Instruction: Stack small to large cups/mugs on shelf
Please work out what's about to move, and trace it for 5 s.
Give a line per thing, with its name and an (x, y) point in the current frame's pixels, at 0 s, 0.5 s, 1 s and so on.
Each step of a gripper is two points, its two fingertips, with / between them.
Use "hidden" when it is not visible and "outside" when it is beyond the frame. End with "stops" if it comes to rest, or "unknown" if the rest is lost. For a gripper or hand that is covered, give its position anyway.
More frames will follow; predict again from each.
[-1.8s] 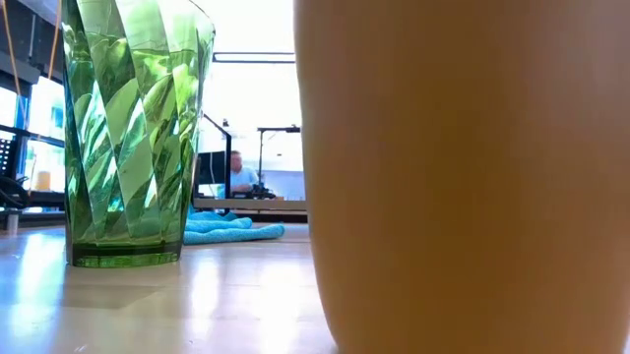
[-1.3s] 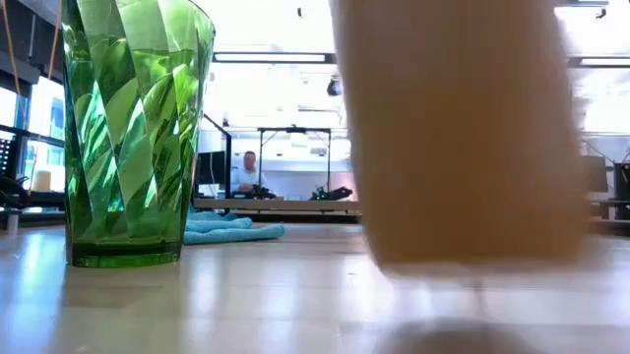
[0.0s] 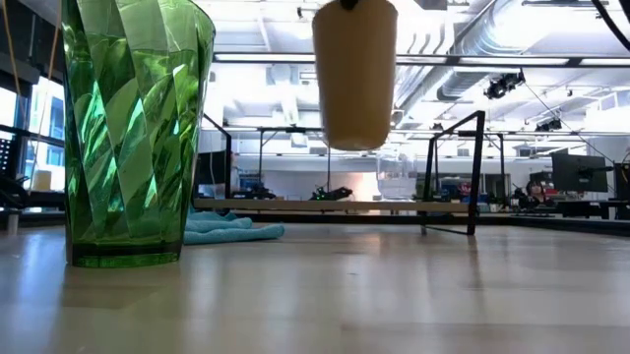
orange plastic cup: (355, 74) (334, 99) (322, 119) (319, 137) (318, 147) (321, 151) (323, 158) (325, 161) stops
right gripper: (348, 9)/(350, 13) (326, 54)/(329, 56) (314, 84)/(318, 85) (310, 104)/(314, 104) (309, 115)/(313, 115) (311, 120)/(314, 120) (313, 127)/(316, 126) (315, 131)/(318, 130) (318, 132)/(321, 131) (317, 130)/(321, 126) (326, 96)/(321, 91)

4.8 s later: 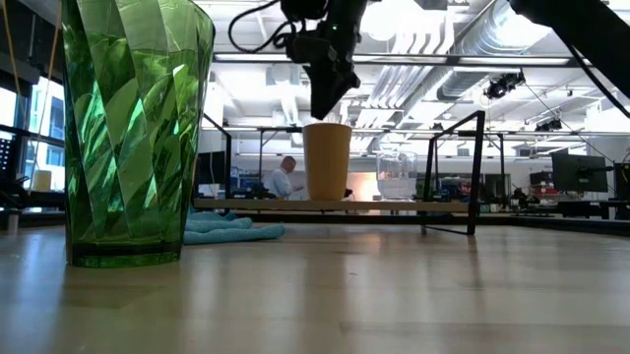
green faceted tumbler: (133, 126) (133, 126) (133, 126) (133, 126) (133, 126) (133, 126) (128, 125) (117, 124) (169, 108) (233, 81) (245, 110)
left gripper: outside outside outside outside (148, 20)/(175, 24) (151, 34)/(178, 45) (150, 53)/(171, 55) (145, 56)/(156, 57) (168, 48)/(178, 50) (231, 38)/(235, 42) (238, 71)/(242, 72)
right gripper: (320, 120)/(314, 116) (336, 60)/(332, 55) outside outside outside outside outside outside outside outside outside

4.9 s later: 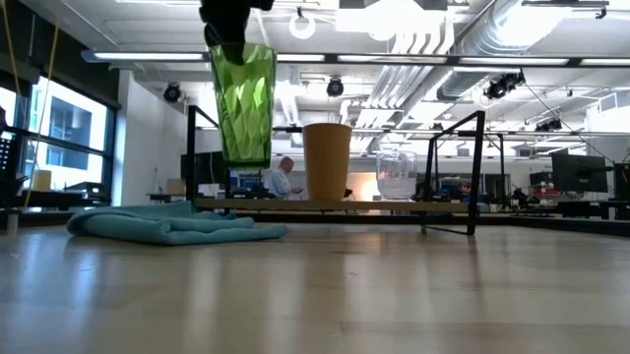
green faceted tumbler: (244, 103) (246, 136) (254, 140) (257, 144) stops
left gripper: (237, 64)/(241, 65) (242, 100)/(246, 100) (248, 106)/(253, 105) (253, 112)/(258, 111) (256, 117)/(261, 115) (254, 118)/(258, 116) (251, 118)/(257, 114) (253, 119)/(258, 116) (254, 118)/(250, 114) (254, 117)/(239, 109) (263, 82)/(268, 73)

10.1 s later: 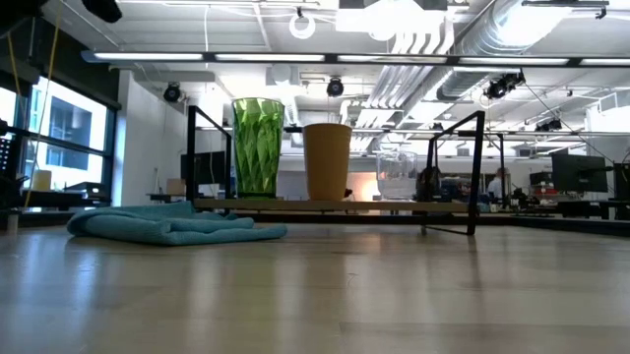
left gripper: outside outside (110, 0)/(145, 0) (136, 29)/(159, 55) (139, 65)/(159, 87) (141, 74)/(161, 94) stops

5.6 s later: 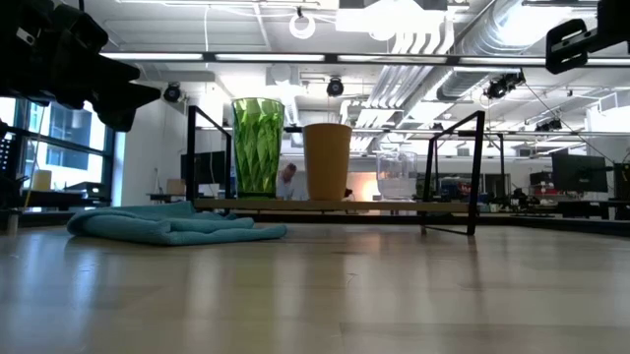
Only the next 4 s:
right gripper: outside (571, 0)/(581, 0) (515, 49)/(521, 43) (505, 76)/(510, 70) (508, 74)/(513, 68) (503, 78)/(508, 72) stops

